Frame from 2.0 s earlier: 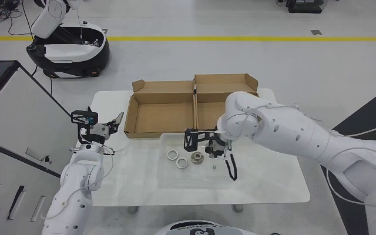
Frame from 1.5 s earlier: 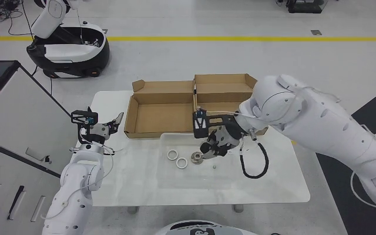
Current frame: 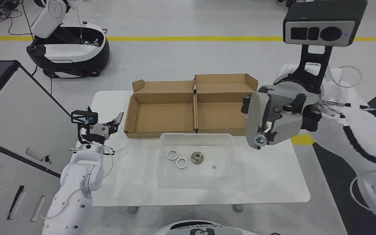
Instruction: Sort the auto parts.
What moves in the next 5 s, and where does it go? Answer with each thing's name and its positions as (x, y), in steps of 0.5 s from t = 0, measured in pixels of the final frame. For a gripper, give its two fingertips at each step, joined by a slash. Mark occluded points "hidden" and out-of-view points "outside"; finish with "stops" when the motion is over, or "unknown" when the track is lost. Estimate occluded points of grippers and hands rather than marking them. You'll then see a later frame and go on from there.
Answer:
short silver bolt: (260, 140) (280, 152) (288, 161) (260, 163) (279, 158) (274, 155) (275, 148) (276, 146) (275, 132) (272, 96) (252, 84)
robot's right gripper: (251, 134)/(249, 134) (264, 144)/(262, 144) (263, 156)/(261, 155) (261, 159)/(259, 158) (287, 153)/(285, 152) (260, 149)/(258, 148) (261, 141)/(259, 141) (261, 141)/(259, 141) (261, 141)/(259, 141) (268, 97)/(267, 96) (254, 86)/(254, 86)

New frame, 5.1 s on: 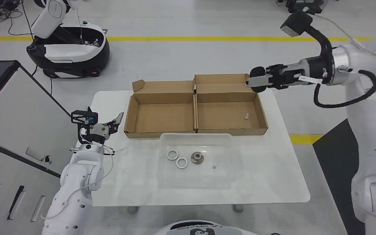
short silver bolt: (247, 83) (233, 74) hidden hidden hidden hidden hidden hidden hidden (230, 119) (230, 119)
robot's right gripper: (246, 83)/(246, 83) (235, 73)/(236, 73) (241, 80)/(241, 80) (234, 93)/(235, 93) (236, 95)/(236, 94) (237, 107)/(237, 106) (235, 110)/(235, 110) (233, 114)/(233, 114) (235, 119)/(235, 119) (221, 116)/(243, 105) (217, 109)/(235, 94)

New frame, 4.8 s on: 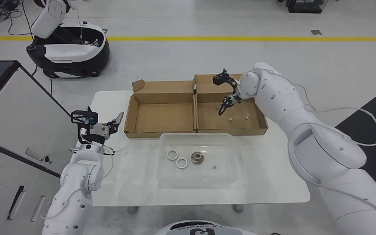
robot's right gripper: (217, 111)/(239, 98) (220, 111)/(234, 90) (226, 145)/(235, 110) (227, 164)/(231, 125) (223, 177)/(224, 138) (218, 178)/(221, 142) (218, 172)/(220, 151) (220, 172)/(221, 158) (218, 173)/(219, 160) (217, 171)/(218, 162) (215, 169)/(216, 161)

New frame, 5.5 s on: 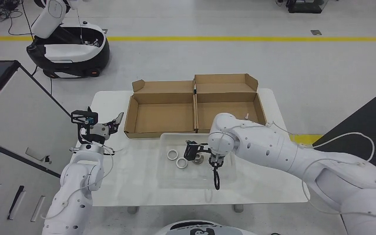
robot's right gripper: (215, 169)/(217, 160) (214, 170)/(216, 161) (215, 170)/(217, 162) (216, 166)/(216, 166) (214, 163)/(214, 162) (214, 168)/(216, 161) (214, 171)/(216, 161) (214, 171)/(216, 163) (214, 170)/(216, 165) (215, 166)/(215, 166) (211, 159)/(211, 159)

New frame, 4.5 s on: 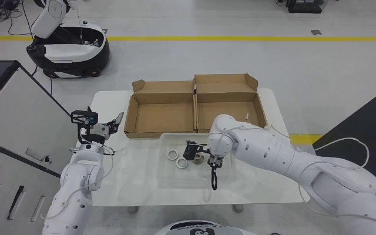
silver socket-head bolt: hidden hidden hidden (216, 160) (199, 146) (197, 144) (197, 143) (207, 145) (245, 154) (279, 158) (283, 159)
robot's right gripper: (215, 166)/(215, 166) (211, 159)/(211, 159) (215, 166)/(215, 166) (220, 157)/(220, 156) (202, 144)/(202, 144) (198, 141)/(198, 141) (198, 141)/(198, 141) (202, 143)/(202, 143) (239, 154)/(238, 154) (283, 159)/(281, 159) (307, 161)/(305, 161)

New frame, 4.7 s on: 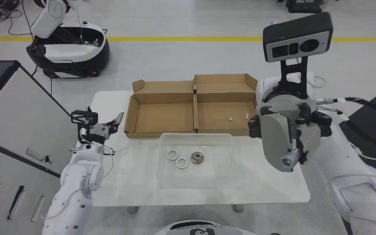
silver socket-head bolt: (290, 159) (278, 159) (266, 160) (340, 170) (244, 169) (297, 169) (296, 169) (292, 161) (285, 148) (264, 89) (233, 75)
robot's right gripper: (283, 159)/(281, 159) (327, 159)/(326, 159) (251, 159)/(249, 159) (327, 171)/(325, 171) (239, 170)/(238, 170) (287, 169)/(285, 169) (286, 169)/(284, 169) (286, 169)/(284, 169) (277, 150)/(276, 150) (260, 92)/(259, 92) (234, 77)/(234, 77)

